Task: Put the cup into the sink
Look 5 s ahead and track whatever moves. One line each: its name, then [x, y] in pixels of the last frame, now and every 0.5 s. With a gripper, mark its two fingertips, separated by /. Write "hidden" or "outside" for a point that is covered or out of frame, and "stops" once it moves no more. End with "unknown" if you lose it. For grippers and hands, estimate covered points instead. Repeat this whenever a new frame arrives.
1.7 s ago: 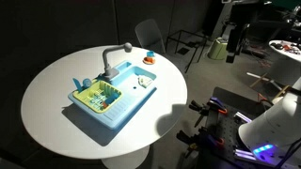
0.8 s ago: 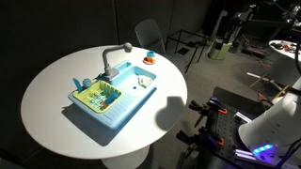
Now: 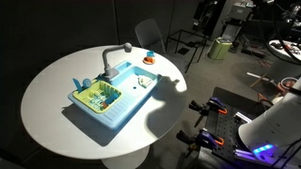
gripper: [203, 27]/[195, 31] [195, 24]/[187, 28] [193, 24]/[185, 28] [193, 25]/[184, 29] [188, 27]/[180, 31] [179, 30]/[173, 34] [174, 34]/[168, 39] [174, 35]/[168, 40] [168, 37]/[163, 43] [165, 40]/[159, 45] [161, 43]/[155, 48]

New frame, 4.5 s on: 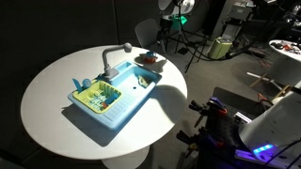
blue cup: [150, 54] [150, 54] [150, 54] [150, 54] [150, 54] [150, 54] [150, 54] [150, 54] [147, 54] [146, 50] [144, 46]
orange cup: [150, 59] [150, 59] [150, 59] [150, 59] [150, 59] [150, 59] [150, 59] [150, 59] [148, 58] [146, 54] [144, 50]
gripper: [165, 41]/[159, 46] [160, 43]/[154, 48] [158, 45]/[152, 49] [157, 48]/[151, 52] [156, 51]/[151, 55] [155, 53]/[150, 57] [155, 55]/[150, 59] [155, 57]/[151, 60] [153, 58]/[152, 59] [152, 57]/[152, 57] [150, 51]/[149, 52]

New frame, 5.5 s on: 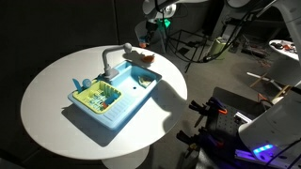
blue cup: [142, 40] [146, 38] [150, 42] [151, 49] [153, 55] [153, 59] [147, 60] [142, 72] [129, 87] [127, 89] [127, 89]
orange cup: [143, 45] [146, 43] [150, 47] [152, 55] [153, 61] [153, 65] [147, 67] [146, 78] [139, 87] stops
gripper: [149, 46]/[148, 46] [151, 43]/[150, 44] [157, 47]/[157, 48] [158, 54]/[158, 55] [160, 60]/[161, 61] [160, 63]/[161, 64] [153, 65]/[154, 66] [150, 64]/[152, 66] [148, 60]/[155, 67] [148, 54]/[156, 61] [157, 45]/[160, 53]

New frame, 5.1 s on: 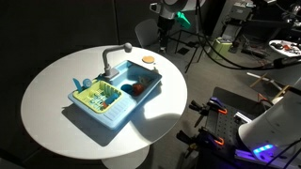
gripper: [159, 44]/[160, 52] [167, 39]/[163, 45] [170, 38]/[164, 44] [169, 43]/[164, 49] [170, 49]/[165, 56] [174, 49]/[167, 56] [182, 50]/[174, 56] [186, 47]/[178, 53] [185, 48]/[178, 54] [181, 46]/[174, 53] [181, 46]/[175, 52]

